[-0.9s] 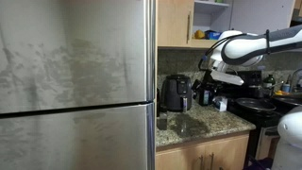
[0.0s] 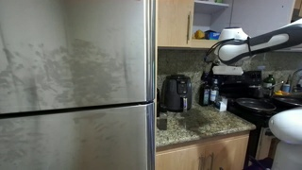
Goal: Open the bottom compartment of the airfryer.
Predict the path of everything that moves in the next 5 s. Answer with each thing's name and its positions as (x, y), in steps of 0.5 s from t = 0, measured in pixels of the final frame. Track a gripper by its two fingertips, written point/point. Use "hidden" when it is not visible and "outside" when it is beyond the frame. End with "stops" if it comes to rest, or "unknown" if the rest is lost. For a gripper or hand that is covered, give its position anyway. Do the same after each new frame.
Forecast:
black robot gripper: (216, 92)/(229, 93) (213, 94)/(224, 93) (210, 95)/(220, 92) (203, 97)/(212, 94) (195, 99)/(205, 96) (190, 100)/(200, 98) (186, 100)/(196, 99) (183, 100)/(192, 99) (182, 99)/(191, 99) (183, 100)/(188, 100) (183, 101)/(187, 101)

